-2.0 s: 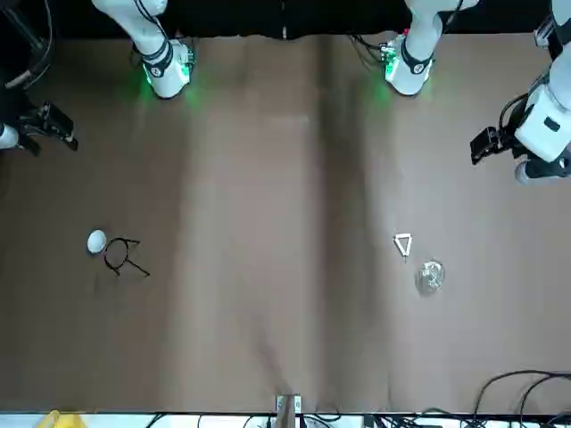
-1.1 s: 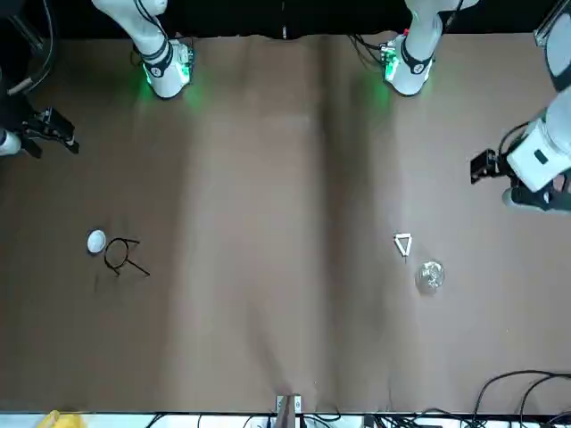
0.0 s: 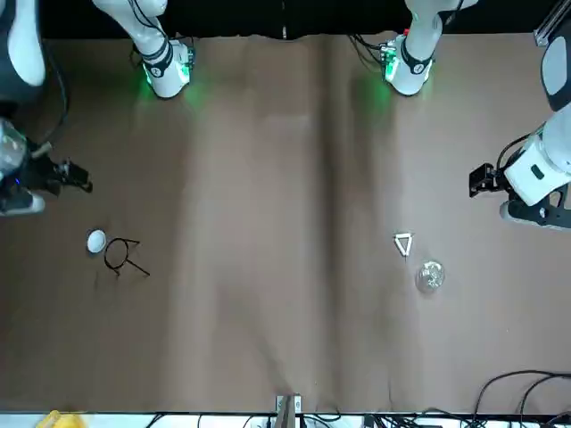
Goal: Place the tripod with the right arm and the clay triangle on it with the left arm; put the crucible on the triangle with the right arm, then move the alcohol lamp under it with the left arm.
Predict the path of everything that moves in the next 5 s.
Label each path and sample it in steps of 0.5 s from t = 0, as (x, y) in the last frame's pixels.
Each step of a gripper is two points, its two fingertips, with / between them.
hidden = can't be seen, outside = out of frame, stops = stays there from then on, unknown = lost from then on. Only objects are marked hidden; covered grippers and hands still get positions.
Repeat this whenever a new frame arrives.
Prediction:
black wire tripod: (124, 256) (124, 256) (124, 256) (124, 256) (124, 256) (124, 256) (124, 256) (124, 256) (131, 255) (149, 254) (167, 253)
left gripper: (92, 186)/(89, 192) (96, 232)/(93, 237) (101, 252)/(98, 259) (107, 254)/(104, 263) (113, 254)/(111, 264) (116, 251)/(115, 261) (116, 249)/(115, 259) (113, 252)/(112, 260) (119, 253)/(117, 258) (138, 248)/(136, 253) (157, 243)/(155, 248)
right gripper: (470, 191)/(471, 197) (456, 196)/(458, 201) (431, 199)/(433, 205) (416, 207)/(419, 212) (403, 215)/(406, 221) (399, 226)/(402, 232) (400, 234)/(405, 240) (400, 237)/(404, 242) stops

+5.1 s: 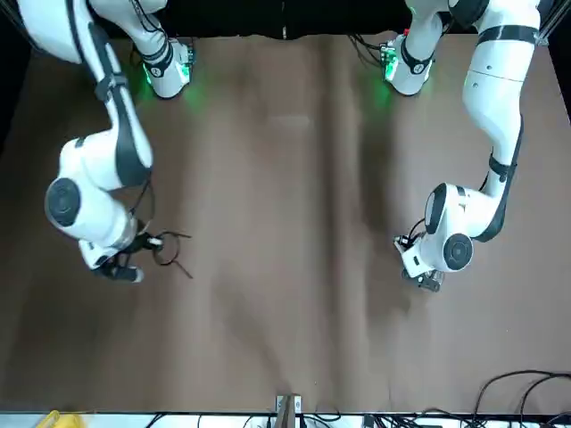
black wire tripod: (171, 252) (224, 231) (265, 222) (291, 228) (298, 227) (304, 227) stops
white clay triangle: (402, 247) (414, 253) (421, 246) (416, 234) (396, 226) (376, 218) (360, 214) (346, 212) (316, 209) (305, 210) (306, 209)
left gripper: (162, 242)/(161, 247) (221, 220)/(218, 226) (267, 210)/(265, 216) (296, 214)/(293, 220) (302, 211)/(298, 218) (308, 209)/(304, 216) (298, 215)/(292, 225) (275, 227)/(268, 240) (190, 252)/(185, 261) (123, 262)/(121, 270) (90, 263)/(89, 270)
right gripper: (399, 241)/(402, 244) (412, 243)/(415, 248) (421, 236)/(424, 242) (418, 226)/(420, 232) (397, 218)/(399, 223) (377, 210)/(379, 215) (362, 207)/(364, 212) (348, 206)/(349, 212) (318, 202)/(320, 208) (305, 203)/(306, 208) (306, 202)/(306, 207)

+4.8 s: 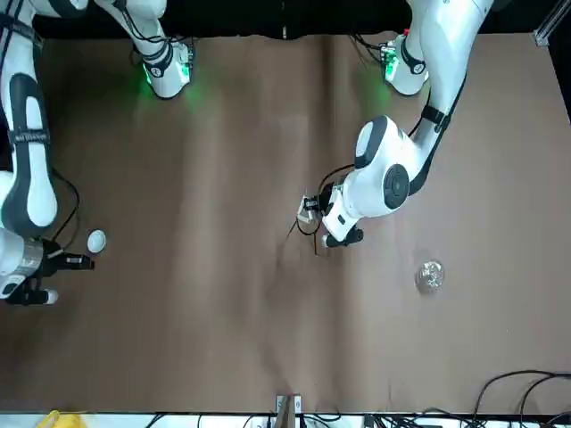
white crucible: (96, 242) (96, 242) (96, 242) (96, 242) (96, 242) (110, 243) (124, 243) (141, 243) (201, 228) (261, 212) (300, 203)
left gripper: (95, 261)/(94, 268) (86, 262)/(84, 269) (87, 251)/(87, 258) (90, 244)/(90, 251) (97, 238)/(97, 244) (109, 240)/(109, 246) (120, 242)/(121, 248) (135, 242)/(136, 248) (197, 223)/(196, 230) (258, 205)/(256, 212) (298, 194)/(295, 202)
right gripper: (304, 203)/(305, 208) (308, 202)/(308, 206) (310, 203)/(311, 209) (310, 204)/(311, 211) (309, 208)/(310, 219) (356, 209)/(365, 223) (403, 210)/(419, 226) (447, 211)/(470, 230) (450, 219)/(467, 246) (453, 228)/(465, 262) (454, 237)/(462, 274)

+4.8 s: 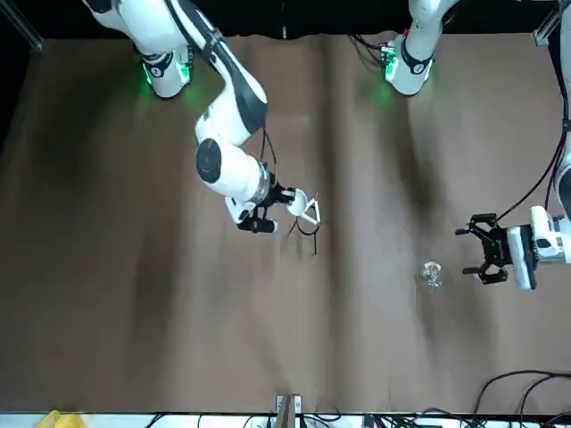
white crucible: (297, 202) (304, 205) (311, 208) stops
glass alcohol lamp: (430, 276) (430, 276) (430, 276) (430, 276) (430, 277) (430, 278) (426, 280) (418, 283) (402, 280) (378, 264) (356, 245)
left gripper: (295, 193)/(293, 201) (302, 196)/(300, 203) (310, 198)/(307, 205) (310, 198)/(308, 205) (310, 199)/(307, 206) (311, 198)/(307, 206) (311, 198)/(307, 209) (313, 201)/(310, 213) (290, 204)/(287, 218) (235, 196)/(234, 213) (171, 178)/(171, 195)
right gripper: (455, 233)/(463, 271) (452, 243)/(461, 280) (450, 252)/(459, 288) (438, 250)/(447, 285) (429, 257)/(438, 291) (422, 265)/(431, 297) (417, 266)/(426, 297) (409, 268)/(419, 300) (394, 264)/(402, 296) (372, 248)/(375, 280) (350, 230)/(351, 261)

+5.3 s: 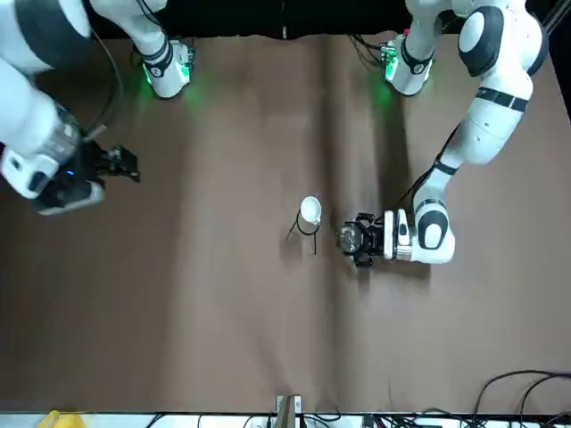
glass alcohol lamp: (350, 238) (342, 235) (336, 236) (331, 235) (327, 234) (325, 233) (325, 234) stops
left gripper: (137, 166)/(139, 182) (107, 157)/(106, 167) (98, 143)/(95, 151) (97, 141)/(94, 148) (96, 140)/(93, 147) (95, 141)/(92, 149) (93, 143)/(90, 150) stops
right gripper: (344, 224)/(344, 254) (336, 219)/(337, 251) (330, 220)/(331, 252) (325, 220)/(326, 251) (321, 219)/(322, 250) (319, 217)/(320, 248) (320, 218)/(321, 251) (323, 221)/(325, 256) (333, 225)/(335, 259) (347, 231)/(349, 263) (347, 234)/(348, 256)

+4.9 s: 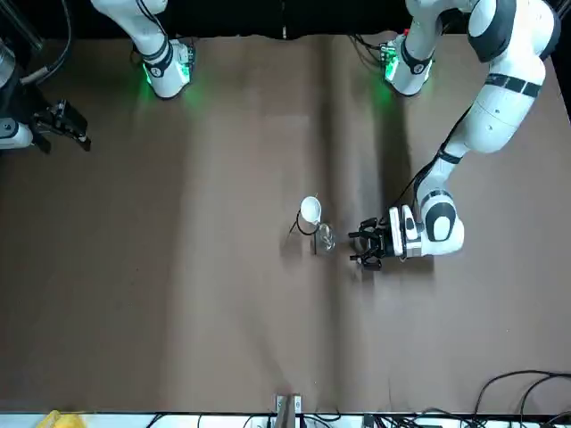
glass alcohol lamp: (324, 238) (323, 238) (319, 236) (314, 235) (309, 235) stops
right gripper: (348, 235)/(350, 258) (338, 225)/(337, 248) (332, 221)/(331, 244) (324, 221)/(323, 243) (318, 221)/(318, 243) (317, 222)/(316, 244) (323, 226)/(322, 249) (344, 231)/(345, 262) (373, 236)/(378, 274) (401, 233)/(414, 270) (427, 211)/(455, 238)

